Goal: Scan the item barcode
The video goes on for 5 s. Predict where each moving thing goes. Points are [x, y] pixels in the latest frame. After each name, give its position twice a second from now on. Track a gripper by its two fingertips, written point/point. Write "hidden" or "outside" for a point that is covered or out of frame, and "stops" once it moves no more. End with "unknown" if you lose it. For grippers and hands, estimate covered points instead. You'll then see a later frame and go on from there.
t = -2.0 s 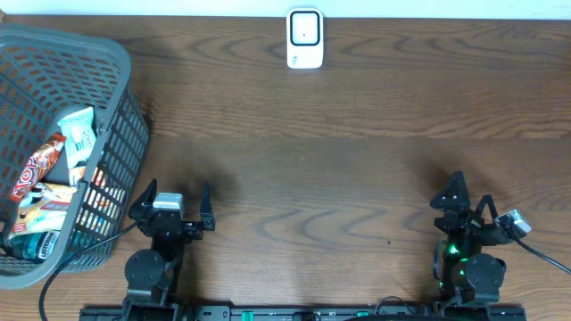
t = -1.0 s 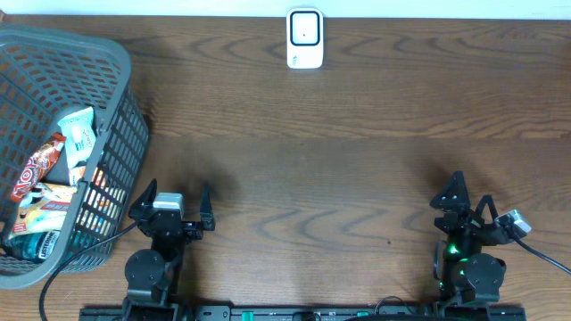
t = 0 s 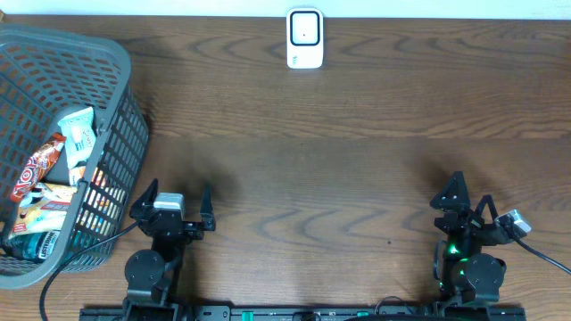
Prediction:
yellow snack bag: [46, 210] [46, 210] [46, 210] [46, 210] [46, 210] [46, 210] hidden [52, 185] [51, 165] [76, 138] [210, 136]
robot's left gripper: [157, 181]/[205, 184] [165, 166]/[216, 183] [147, 119]/[205, 132] [86, 107]/[148, 92] outside/[1, 128] [39, 209]/[57, 166] [73, 226]/[87, 192] [77, 212]/[79, 208] outside [80, 131]/[83, 127] [226, 136]/[231, 135]

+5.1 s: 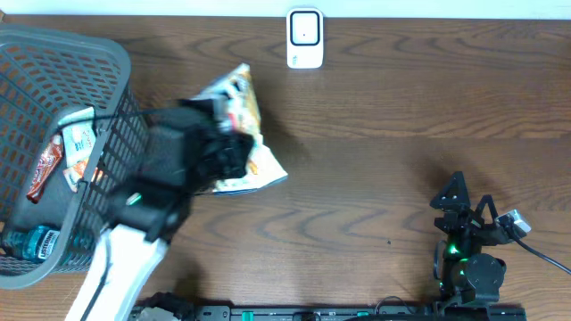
yellow snack bag: [237, 136] [248, 149] [252, 156] stops
robot's left gripper: [242, 139]/[247, 138] [255, 160]/[260, 160] [243, 159]/[276, 159] [225, 102]/[274, 103] [155, 105]/[217, 104] [137, 109]/[201, 104] [45, 92]/[118, 63] outside/[14, 107] outside/[16, 148] [37, 240]/[53, 196] [42, 268]/[54, 224]
robot's right gripper: [459, 172]/[486, 194] [459, 172]/[486, 194] [459, 172]/[486, 194] [459, 172]/[486, 194] [459, 172]/[486, 194] [443, 175]/[489, 189] [438, 176]/[487, 187] stops

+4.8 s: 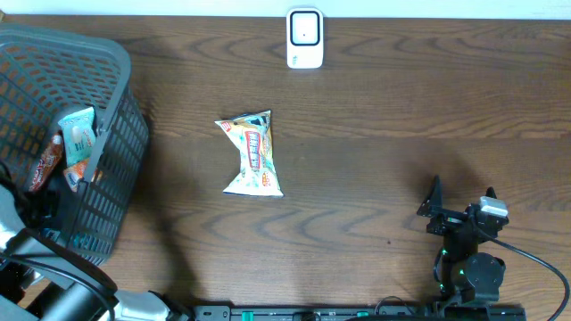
blue Listerine bottle: [37, 243] hidden hidden hidden hidden [76, 66] [211, 120] [319, 163] [314, 165] stops
grey plastic basket: [62, 150] [61, 158] stops
robot's left gripper: [36, 261]/[49, 217] [53, 273]/[63, 230] [54, 263]/[59, 234] [30, 225]/[32, 193] outside [105, 74]/[108, 52] [283, 112]/[306, 103] [309, 171]/[334, 171] [296, 167]/[328, 170] [270, 73]/[321, 80] [14, 134]/[44, 84]

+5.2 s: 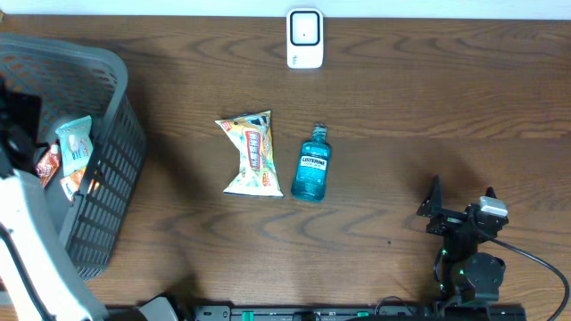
blue Listerine bottle: [312, 166] [312, 166] [312, 166] [312, 166] [312, 166] [312, 166] [312, 166] [311, 166] [305, 163] [298, 161] [290, 159]
small orange tissue pack: [79, 184] [79, 184] [79, 184] [79, 184] [80, 185] hidden [145, 68] [335, 116] hidden hidden hidden
pale teal wipes packet: [75, 144] [75, 144] [75, 144] [77, 147] [79, 153] stops
robot's left gripper: [8, 164]/[16, 109] [72, 193]/[71, 151] [82, 208]/[83, 170] [80, 206]/[81, 168] [83, 201]/[84, 181] [10, 155]/[9, 128] [151, 58]/[160, 38] [329, 130]/[352, 127] [337, 170]/[357, 172] [323, 168]/[344, 173] [306, 158]/[327, 162]

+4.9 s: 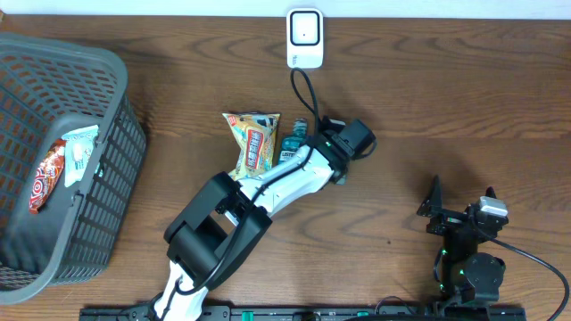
yellow snack bag: [252, 154] [243, 155] stops
blue Listerine bottle: [292, 160] [281, 158] stops
pale teal wipes packet: [79, 154] [79, 154] [79, 154] [79, 154] [79, 154] [79, 154] [79, 154] [79, 154] [72, 136] [53, 91] [34, 46]
robot's left gripper: [309, 161]/[330, 165] [293, 164]/[329, 172] [258, 65]/[316, 66] outside/[13, 86] outside/[27, 125] [46, 169]/[83, 144] [69, 163]/[107, 144] [76, 162]/[106, 149] [78, 158]/[102, 146] [36, 118]/[58, 105] [30, 63]/[51, 46]

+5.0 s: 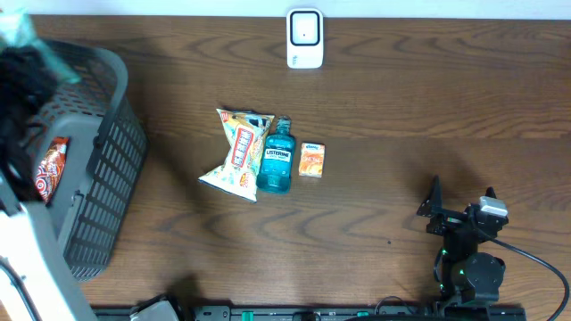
yellow snack bag: [239, 155] [239, 155] [239, 155] [237, 155] [227, 156] stops
small orange tissue pack: [311, 160] [311, 160] hidden hidden [293, 159] stops
pale teal wipes packet: [34, 46] [297, 69] [369, 151] [351, 160] [327, 153] stops
robot's left gripper: [30, 63]/[51, 46] [284, 76]/[307, 76] [354, 147]/[374, 150] [339, 158]/[359, 160] [306, 155]/[342, 152] [287, 75]/[338, 77] [19, 119]/[59, 75] [26, 209]/[22, 162] [52, 215]/[45, 174] [50, 215]/[43, 179] [44, 199]/[44, 197]

